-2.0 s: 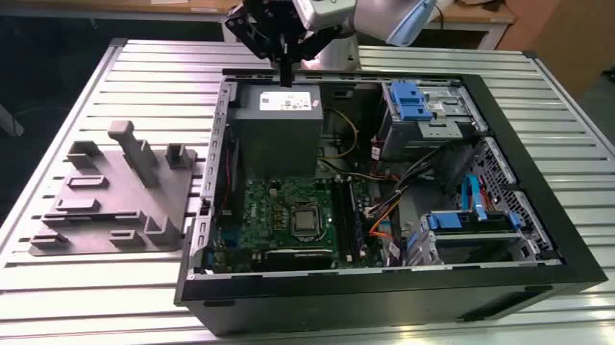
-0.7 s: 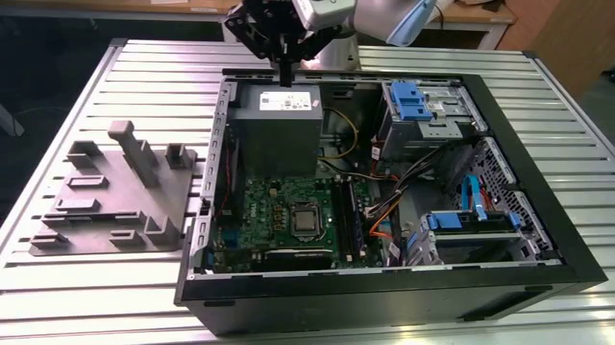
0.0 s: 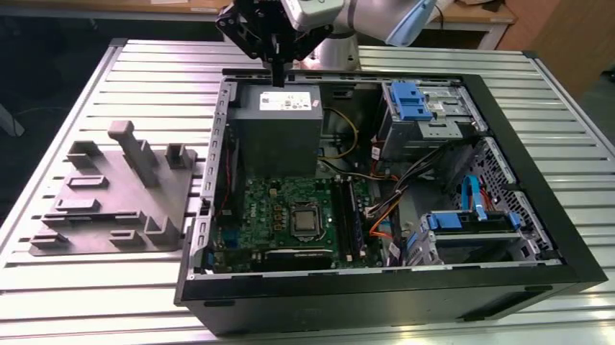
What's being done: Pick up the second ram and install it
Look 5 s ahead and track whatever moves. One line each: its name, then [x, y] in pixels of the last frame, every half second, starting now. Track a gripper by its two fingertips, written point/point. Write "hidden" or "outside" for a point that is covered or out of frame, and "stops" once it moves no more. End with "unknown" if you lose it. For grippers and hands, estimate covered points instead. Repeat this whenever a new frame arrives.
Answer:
gripper: [281, 90]/[281, 90] [274, 90]/[274, 90] [266, 90]/[266, 90] [258, 91]/[258, 91] [249, 91]/[249, 91] [240, 91]/[239, 91] [228, 92]/[228, 92] [219, 95]/[219, 95] [211, 98]/[210, 98] [202, 102]/[202, 102] [194, 106]/[193, 106]

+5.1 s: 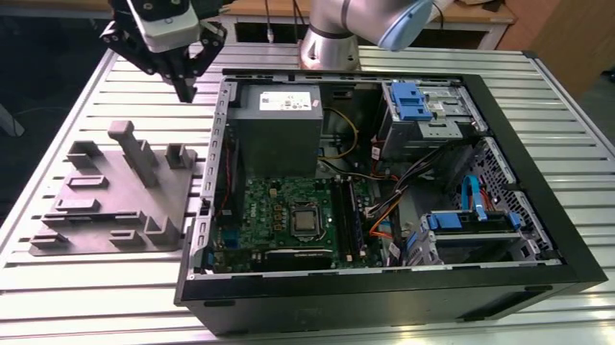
gripper: [192, 106]/[192, 106] [183, 111]/[183, 111] [174, 114]/[173, 114] [164, 118]/[164, 118] [155, 122]/[155, 122] [146, 126]/[146, 126] [139, 129]/[138, 129] [131, 133]/[131, 133] [124, 137]/[124, 137] [117, 141]/[117, 141] [108, 144]/[108, 144]

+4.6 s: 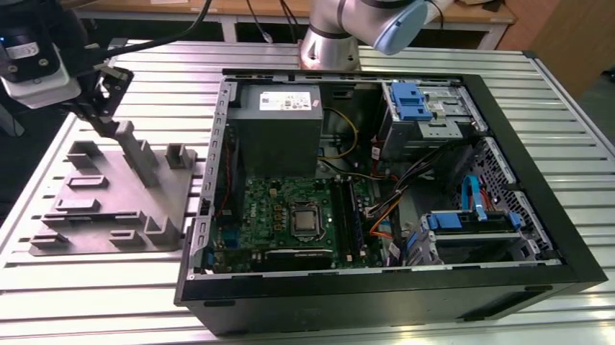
gripper: [115, 141]/[115, 141] [107, 145]/[107, 145] [101, 149]/[100, 149] [94, 153]/[94, 153] [89, 158]/[89, 158] [87, 163]/[87, 163] [84, 168]/[84, 168] [83, 174]/[83, 174] [85, 178]/[85, 178] stops

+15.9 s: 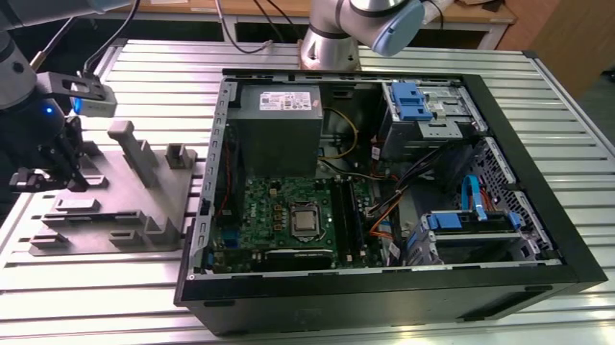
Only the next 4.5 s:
gripper: [86, 196]/[86, 196] [88, 199]/[87, 200] [88, 204]/[88, 204] [89, 207]/[89, 207] [90, 210]/[90, 210] [90, 214]/[90, 214] stops

